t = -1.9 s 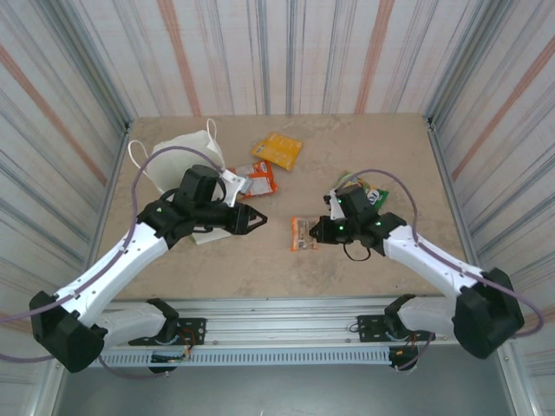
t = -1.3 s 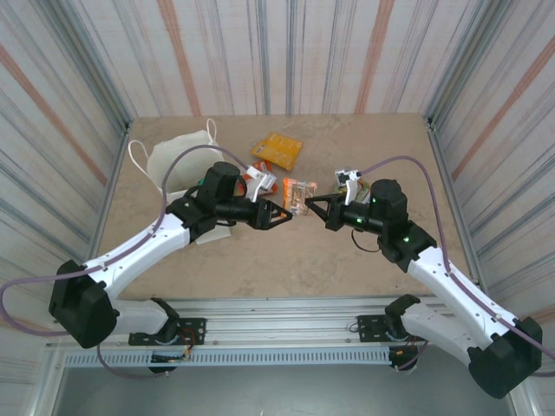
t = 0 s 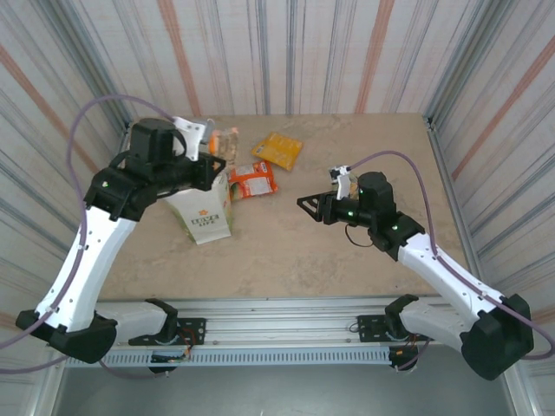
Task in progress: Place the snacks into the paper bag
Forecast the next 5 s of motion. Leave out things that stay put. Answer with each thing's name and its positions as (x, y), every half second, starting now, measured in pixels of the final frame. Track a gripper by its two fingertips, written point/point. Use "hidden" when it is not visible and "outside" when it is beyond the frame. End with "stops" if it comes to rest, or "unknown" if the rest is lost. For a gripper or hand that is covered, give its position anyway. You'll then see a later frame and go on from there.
small clear and orange snack packet: (223, 146) (182, 154) hidden hidden hidden hidden hidden hidden hidden hidden hidden
red-orange candy bag: (251, 180) (251, 180) (251, 180) (251, 180) (251, 180) (250, 180) (249, 180) (261, 183) (292, 188) (297, 184) (300, 193)
robot's left gripper: (220, 164)/(224, 164) (179, 172)/(183, 171) (180, 168)/(196, 167) (218, 192)/(229, 198) (242, 202)/(252, 210) (248, 197)/(259, 205) (247, 194)/(258, 202) (245, 190)/(256, 199) (246, 189)/(257, 198) (267, 190)/(277, 202) (268, 177)/(280, 195)
robot's right gripper: (299, 202)/(308, 200) (296, 204)/(305, 203) (296, 201)/(307, 202) (283, 191)/(296, 194) (272, 182)/(284, 186) (265, 176)/(275, 180) (259, 177)/(263, 179) (271, 178)/(271, 178) (297, 183)/(297, 183) (313, 182)/(313, 182) (318, 189)/(318, 189)

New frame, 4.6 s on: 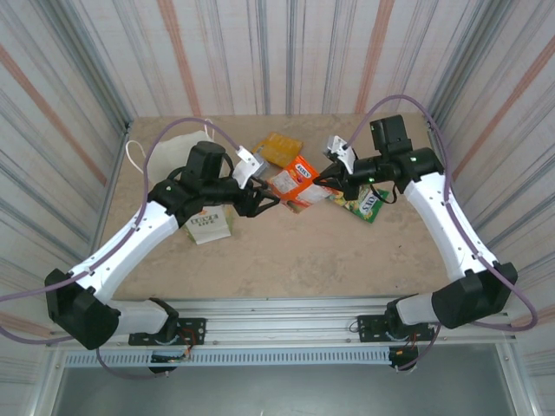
red-orange candy bag: (298, 184) (300, 195) (291, 191) (283, 187) (212, 142) (180, 143) (180, 158) (189, 164) (196, 167) (192, 180) (186, 182)
robot's left gripper: (267, 187)/(278, 201) (269, 176)/(280, 195) (289, 195)/(292, 208) (281, 194)/(283, 200) (205, 142)/(212, 144) (155, 139)/(162, 137) (179, 169)/(184, 167) (182, 165)/(188, 163) (199, 174)/(203, 171) (165, 162)/(183, 156) (208, 152)/(226, 155)
robot's right gripper: (315, 182)/(315, 182) (318, 190)/(318, 190) (314, 194)/(314, 194) (313, 195)/(316, 181) (298, 186)/(307, 178) (288, 190)/(296, 183) (286, 193)/(295, 187) (286, 193)/(295, 188) (282, 194)/(291, 190) (282, 196)/(291, 192) (308, 185)/(320, 185)

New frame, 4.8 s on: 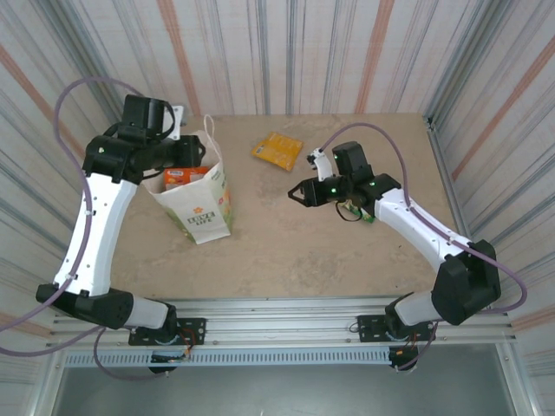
green candy bag: (356, 196) (356, 196) (356, 196) (352, 195) (344, 192) (336, 192) (316, 208) (308, 210) (291, 192) (248, 176) (200, 160)
robot's left gripper: (184, 152)/(203, 151) (253, 164)/(270, 172) (291, 179)/(305, 187) (293, 176)/(307, 183) (290, 174)/(304, 181) (285, 180)/(299, 190) (294, 191)/(302, 207) (302, 203)/(304, 214) (292, 199)/(293, 201) (206, 138)/(209, 139) (152, 135)/(156, 135)
robot's right gripper: (290, 195)/(301, 192) (345, 187)/(359, 193) (369, 199)/(384, 210) (363, 193)/(371, 199) (363, 188)/(364, 189) (340, 184)/(341, 184) (321, 202)/(321, 202) (315, 201)/(315, 200) (314, 195)/(321, 181) (310, 189)/(322, 179) (296, 193)/(307, 185)

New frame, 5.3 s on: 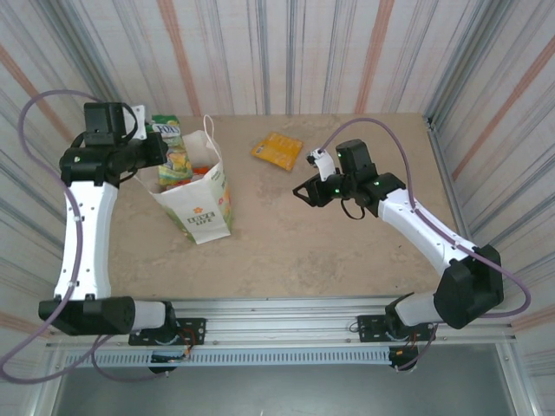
green candy bag: (171, 150) (176, 165) (190, 163) (194, 171) (193, 178) stops
robot's left gripper: (163, 148)/(166, 147) (170, 165)/(174, 164) (185, 161)/(188, 160) (178, 169)/(191, 165) (173, 150)/(188, 148) (209, 157)/(222, 162) (223, 160)/(234, 167) (224, 158)/(235, 166) (223, 156)/(234, 164) (224, 156)/(235, 164) (255, 145)/(269, 155)
robot's right gripper: (294, 193)/(306, 186) (294, 196)/(306, 189) (295, 197)/(306, 191) (295, 198)/(306, 192) (291, 190)/(305, 186) (288, 169)/(303, 174) (288, 156)/(301, 163) (287, 152)/(299, 160) (289, 155)/(291, 156) (299, 167)/(301, 167) (314, 160)/(323, 164)

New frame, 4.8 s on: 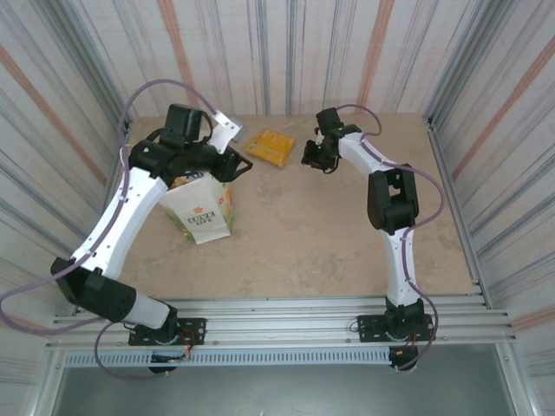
yellow snack bag: (270, 147) (270, 147) (270, 147) (270, 147) (271, 148) (283, 159) (306, 183) (316, 193) (316, 193) stops
robot's left gripper: (238, 157)/(250, 166) (282, 138)/(298, 144) (281, 151)/(300, 154) (279, 154)/(299, 155) (271, 150)/(290, 148) (279, 157)/(294, 154) (311, 187)/(327, 187) (312, 184)/(328, 184) (297, 178)/(311, 179) (297, 185)/(309, 186) (299, 190)/(311, 190)
robot's right gripper: (303, 162)/(311, 165) (339, 164)/(348, 169) (346, 175)/(355, 181) (345, 183)/(354, 188) (345, 183)/(354, 188) (345, 184)/(353, 189) (355, 189)/(363, 195) (352, 193)/(361, 200) (335, 193)/(344, 201) (330, 191)/(338, 198) (322, 183)/(328, 190)

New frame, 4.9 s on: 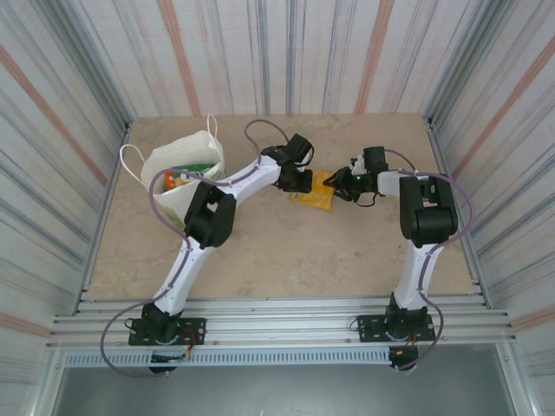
yellow snack bag: (314, 189) (314, 189) (326, 178) (313, 188) (304, 189) (277, 174) (198, 131) (173, 150) (191, 161) (191, 166) (191, 172)
robot's left gripper: (298, 189)/(310, 190) (298, 189)/(311, 189) (299, 150)/(315, 155) (295, 171)/(302, 186) (296, 190)/(296, 192) (274, 177)/(275, 179) (182, 139)/(184, 139) (174, 161)/(176, 161) (192, 170)/(194, 169) (200, 172)/(205, 169) (175, 164)/(192, 159)
robot's right gripper: (323, 183)/(330, 191) (325, 187)/(327, 189) (334, 174)/(336, 174) (321, 185)/(321, 184) (315, 188)/(316, 185) (315, 185)/(324, 173) (309, 179)/(320, 172) (303, 182)/(314, 176) (301, 183)/(312, 177) stops

